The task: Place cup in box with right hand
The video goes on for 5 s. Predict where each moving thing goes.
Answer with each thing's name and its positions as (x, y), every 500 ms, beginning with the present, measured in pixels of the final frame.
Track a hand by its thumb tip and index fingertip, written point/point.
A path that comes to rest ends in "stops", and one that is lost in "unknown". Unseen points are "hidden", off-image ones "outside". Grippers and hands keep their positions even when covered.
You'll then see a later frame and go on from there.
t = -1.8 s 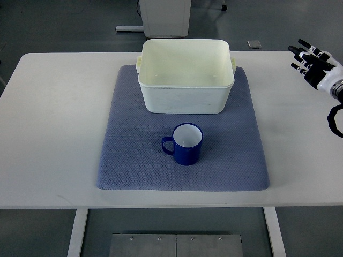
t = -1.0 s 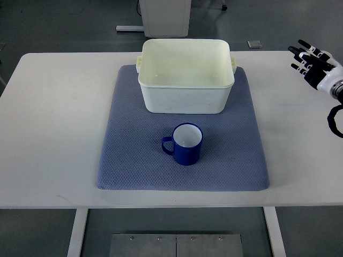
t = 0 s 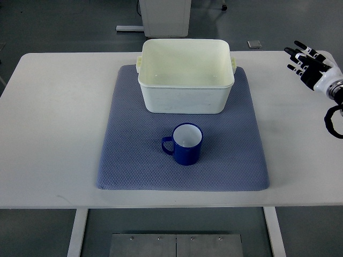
right robot hand: (285, 49)/(295, 42) (287, 51)/(297, 43) (296, 47)/(306, 40) (303, 40)/(314, 32) (308, 32)/(319, 24) (310, 32)/(323, 24) (310, 51)/(321, 35) (310, 70)/(318, 46) (305, 93)/(311, 62) (281, 123)/(285, 90) (260, 146)/(261, 111)

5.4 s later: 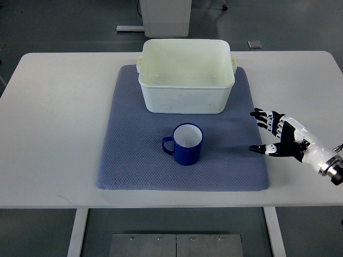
blue mug: (185, 143) (185, 143) (185, 143) (185, 143) (185, 143) (185, 143) (185, 143) (185, 143) (184, 144) (186, 141) (190, 135)
right robot hand: (249, 148)/(250, 114) (228, 153)/(229, 118) (218, 153)/(218, 118) (202, 154)/(203, 119) (193, 157)/(194, 121) (186, 156)/(187, 120) (179, 158)/(179, 122) (174, 158)/(174, 123) (171, 158)/(171, 125) (172, 152)/(173, 122) (175, 143)/(177, 116)

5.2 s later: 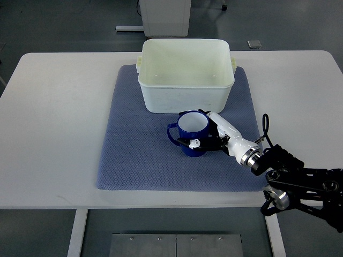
blue mug: (191, 133) (200, 121) (203, 110) (199, 92) (192, 60) (186, 48) (187, 41) (188, 42) (188, 47) (192, 51) (195, 51)
right robot hand: (177, 140)/(179, 114) (184, 128)/(186, 99) (186, 117)/(189, 86) (182, 98)/(186, 67) (173, 63)/(178, 33) (167, 48)/(174, 21) (168, 41)/(176, 16) (170, 42)/(178, 19) (170, 47)/(178, 25) (174, 51)/(183, 30) (177, 52)/(186, 31)

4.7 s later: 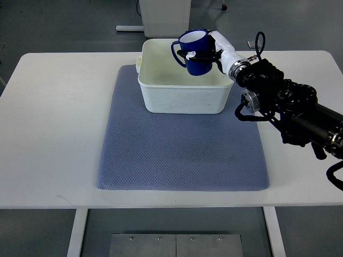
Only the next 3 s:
blue mug: (195, 52) (200, 62) (203, 79) (198, 80) stops
right robot hand: (177, 52)/(185, 32) (177, 54)/(186, 31) (171, 58)/(181, 31) (183, 51)/(193, 24) (229, 32)/(243, 7) (264, 32)/(278, 12) (291, 44)/(304, 32)

